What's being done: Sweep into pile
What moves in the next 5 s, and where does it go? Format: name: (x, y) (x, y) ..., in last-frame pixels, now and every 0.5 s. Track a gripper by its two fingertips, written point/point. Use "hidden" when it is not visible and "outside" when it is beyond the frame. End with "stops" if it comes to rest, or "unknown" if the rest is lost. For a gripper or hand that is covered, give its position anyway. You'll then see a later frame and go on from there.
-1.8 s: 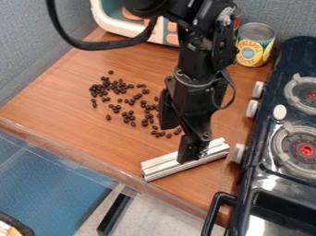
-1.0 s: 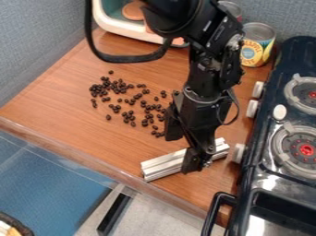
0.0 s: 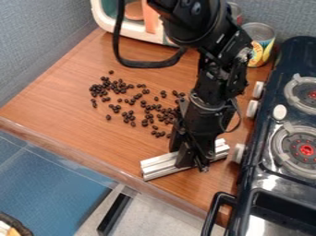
silver aluminum bar: (185, 160) (189, 144) (187, 132) (179, 121) (159, 112) (137, 103) (112, 95) (106, 86) (117, 76) (158, 83) (199, 101)
dark coffee beans: (140, 104) (140, 104) (140, 104) (137, 102) (129, 97) (119, 93) (102, 88) (89, 87) (87, 87) stops
black robot gripper: (177, 151)/(184, 166) (181, 137)/(189, 150) (179, 125)/(189, 136) (170, 115)/(181, 125) (150, 107)/(162, 115) (128, 99)/(140, 105) (102, 92)/(115, 97) (97, 84)/(109, 88) (107, 74)/(120, 77) (147, 79)/(160, 84) (187, 97)/(202, 103)

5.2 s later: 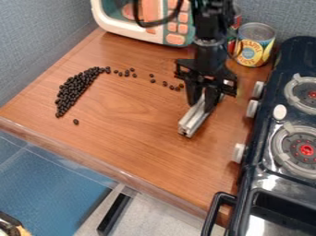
silver aluminum bar: (203, 109) (203, 109) (202, 102) (189, 94) (155, 85) (124, 84) (105, 87) (85, 89) (89, 97) (99, 105) (109, 114)
dark coffee beans: (85, 87) (85, 87) (85, 87) (85, 87) (83, 87) (79, 87) (74, 87) (69, 88) stops
black robot gripper: (193, 105)/(208, 111) (193, 106)/(208, 111) (193, 100)/(208, 104) (180, 91)/(195, 95) (146, 83)/(161, 85) (115, 82)/(131, 84) (95, 85)/(111, 86) (76, 88)/(91, 89) (79, 94)/(94, 97) (89, 101)/(102, 107) (99, 108)/(111, 116)

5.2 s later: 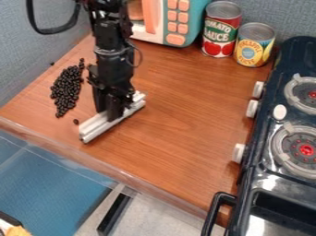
silver aluminum bar: (113, 117) (100, 112) (87, 107) (74, 102) (82, 95) (82, 99) (81, 103) (80, 106) (73, 102) (66, 98) (92, 101)
black robot gripper: (103, 111)/(114, 120) (89, 107)/(101, 115) (76, 102)/(88, 110) (63, 97)/(75, 105) (72, 91)/(83, 99) (72, 95)/(83, 103) (72, 99)/(83, 108) (70, 102)/(81, 111) (63, 99)/(74, 107) (57, 95)/(68, 103) (83, 97)/(95, 105)

